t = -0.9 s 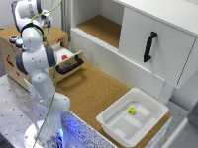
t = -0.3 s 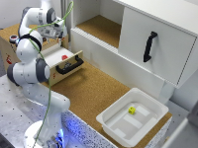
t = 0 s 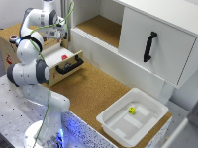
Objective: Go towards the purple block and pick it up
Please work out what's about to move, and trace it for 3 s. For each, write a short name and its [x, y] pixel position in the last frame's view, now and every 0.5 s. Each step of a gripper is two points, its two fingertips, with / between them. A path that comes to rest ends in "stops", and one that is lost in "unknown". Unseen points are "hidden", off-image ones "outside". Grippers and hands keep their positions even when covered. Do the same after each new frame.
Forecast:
gripper: [61, 38]/[49, 37] [56, 33]/[45, 34] [53, 30]/[43, 33] [50, 30]/[41, 34] [48, 32]/[39, 35] [45, 33]/[41, 34] [49, 33]/[45, 34]

